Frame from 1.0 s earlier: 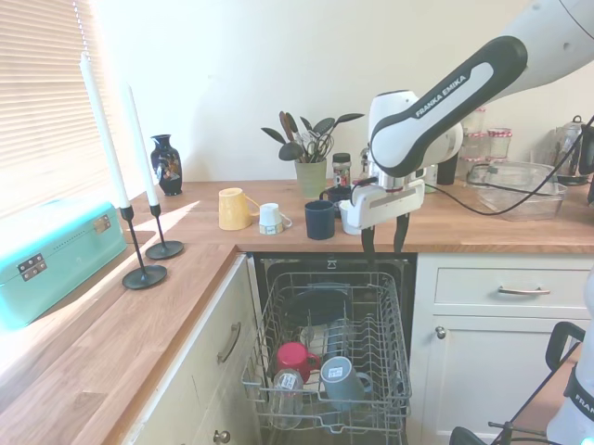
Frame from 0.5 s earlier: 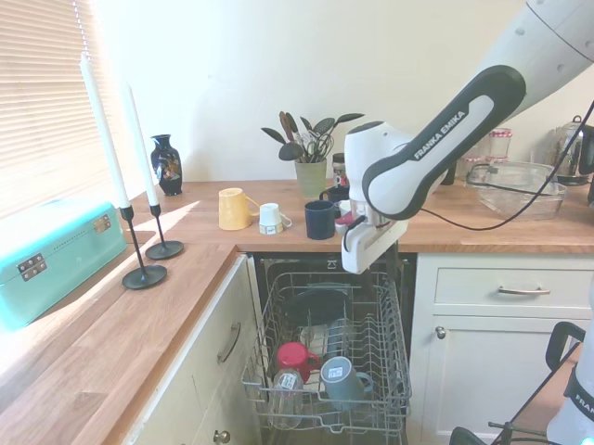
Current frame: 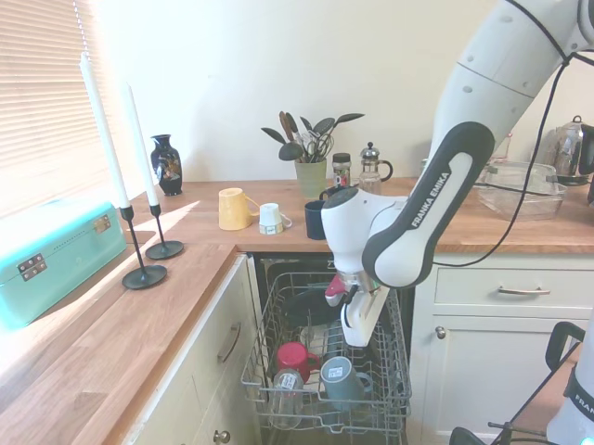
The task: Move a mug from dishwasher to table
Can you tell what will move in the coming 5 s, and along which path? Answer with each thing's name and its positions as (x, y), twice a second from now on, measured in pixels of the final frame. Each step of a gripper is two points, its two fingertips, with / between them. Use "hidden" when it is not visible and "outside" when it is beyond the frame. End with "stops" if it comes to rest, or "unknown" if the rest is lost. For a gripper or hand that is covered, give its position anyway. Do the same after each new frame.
gray-blue mug: (344, 383) (344, 383) (344, 383) (344, 383) (344, 383) (344, 383) (343, 383) (340, 379) (337, 372) (333, 365) (331, 314)
gripper: (386, 330)/(376, 358) (381, 363)/(375, 394) (370, 370)/(366, 401) (373, 377)/(370, 408) (369, 378)/(366, 408) (370, 384)/(368, 402) (370, 389)/(369, 393) (366, 389)/(366, 392) (360, 374)/(360, 377) (350, 352)/(349, 355) (341, 310)/(339, 313)

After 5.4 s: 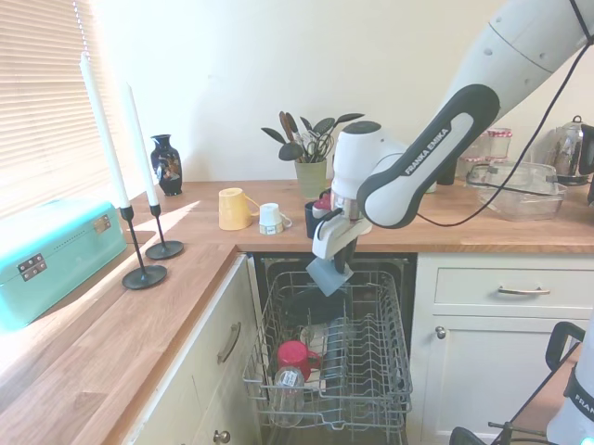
gray-blue mug: (329, 273) (355, 264) (381, 255) (398, 252) (404, 255) (403, 244) (404, 232) (404, 226) (403, 221) stops
gripper: (343, 267)/(341, 268) (359, 233)/(356, 235) (387, 226)/(385, 227) (401, 233)/(399, 234) (404, 236)/(401, 237) (403, 226)/(401, 227) (401, 218)/(398, 219) (399, 215)/(397, 216) stops

